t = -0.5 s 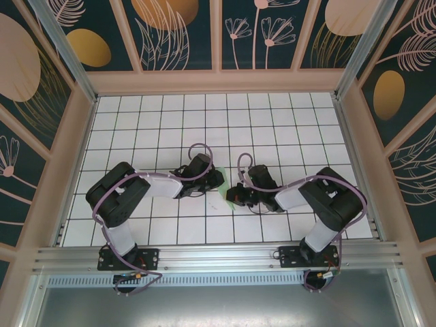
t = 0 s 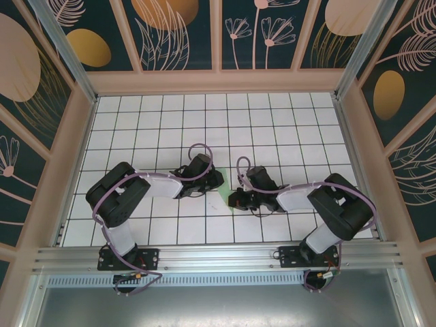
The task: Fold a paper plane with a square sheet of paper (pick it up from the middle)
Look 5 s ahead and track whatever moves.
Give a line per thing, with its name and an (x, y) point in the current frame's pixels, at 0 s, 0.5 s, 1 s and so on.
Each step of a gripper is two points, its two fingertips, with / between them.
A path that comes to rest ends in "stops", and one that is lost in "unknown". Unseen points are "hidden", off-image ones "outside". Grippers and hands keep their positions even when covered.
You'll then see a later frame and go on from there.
green folded paper: (222, 184) (222, 184) (222, 184) (222, 184) (222, 184) (222, 184) (223, 185) (223, 185) (220, 183) (214, 174) (215, 174)
robot's left gripper: (217, 181)/(221, 179) (218, 181)/(221, 180) (218, 181)/(221, 180) (218, 181)/(222, 179) (216, 176)/(220, 174) (206, 165)/(210, 164) (198, 149)/(205, 147) (196, 168)/(203, 164) (197, 167)/(204, 163) (188, 163)/(196, 159) (186, 164)/(194, 159)
robot's right gripper: (228, 204)/(228, 204) (230, 210)/(231, 210) (222, 196)/(222, 197) (226, 201)/(226, 201) (227, 202)/(227, 202) (227, 201)/(227, 202) (232, 166)/(236, 167) (232, 184)/(238, 186) (222, 191)/(225, 191) (218, 178)/(219, 178) (218, 179)/(222, 179)

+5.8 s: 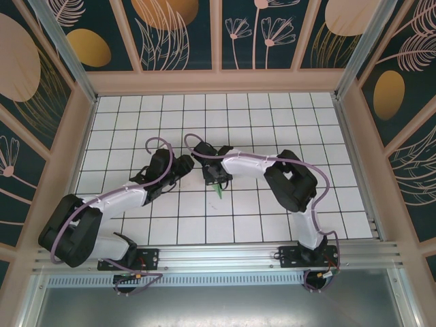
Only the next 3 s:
robot's left gripper: (183, 166)/(190, 161) (182, 166)/(190, 160) (182, 165)/(190, 160) (127, 154)/(148, 142) (114, 165)/(138, 158) (111, 154)/(135, 148) (116, 149)/(140, 145)
robot's right gripper: (216, 179)/(218, 178) (215, 172)/(221, 171) (214, 151)/(226, 151) (301, 148)/(319, 156) (299, 151)/(317, 155) (293, 148)/(316, 151) (293, 147)/(316, 150)

